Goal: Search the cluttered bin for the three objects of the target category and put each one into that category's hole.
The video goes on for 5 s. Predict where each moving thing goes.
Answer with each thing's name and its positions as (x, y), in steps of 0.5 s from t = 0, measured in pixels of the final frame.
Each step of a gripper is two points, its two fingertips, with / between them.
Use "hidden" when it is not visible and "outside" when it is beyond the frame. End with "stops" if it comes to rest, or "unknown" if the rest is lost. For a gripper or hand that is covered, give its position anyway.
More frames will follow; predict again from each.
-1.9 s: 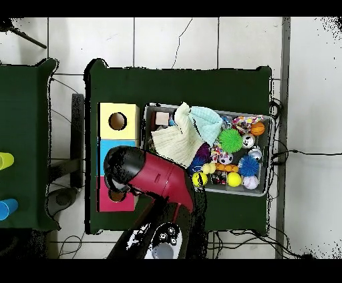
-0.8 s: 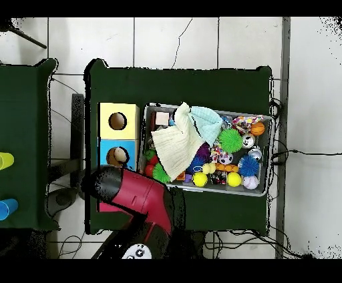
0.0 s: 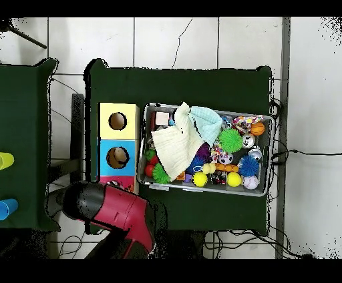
gripper: (127, 195)/(128, 197) (127, 199)/(127, 200) (125, 196)/(125, 198) (119, 189)/(120, 191) (110, 187)/(110, 188) (102, 188)/(102, 190) (113, 188)/(113, 190) (119, 192)/(119, 194) (121, 196)/(121, 197) (121, 189)/(121, 200) (120, 190)/(121, 201)

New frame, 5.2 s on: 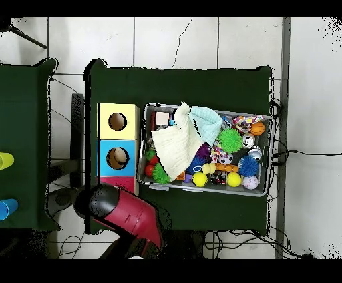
gripper: (120, 195)/(121, 205) (124, 206)/(124, 206) (124, 208)/(124, 208) (124, 208)/(124, 208) (124, 207)/(124, 207) (124, 202)/(124, 202) (124, 198)/(125, 200) (124, 192)/(126, 204) (124, 190)/(125, 202) (122, 187)/(123, 199) (117, 187)/(119, 199)

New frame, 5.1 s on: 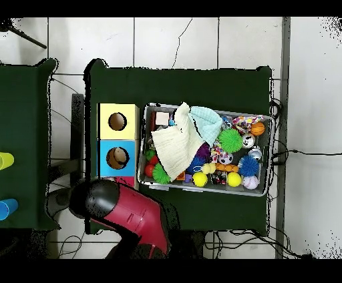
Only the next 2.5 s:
gripper: (117, 190)/(118, 197) (108, 199)/(108, 199) (108, 207)/(108, 207) (116, 211)/(116, 211) (114, 209)/(114, 209) (114, 204)/(114, 204)

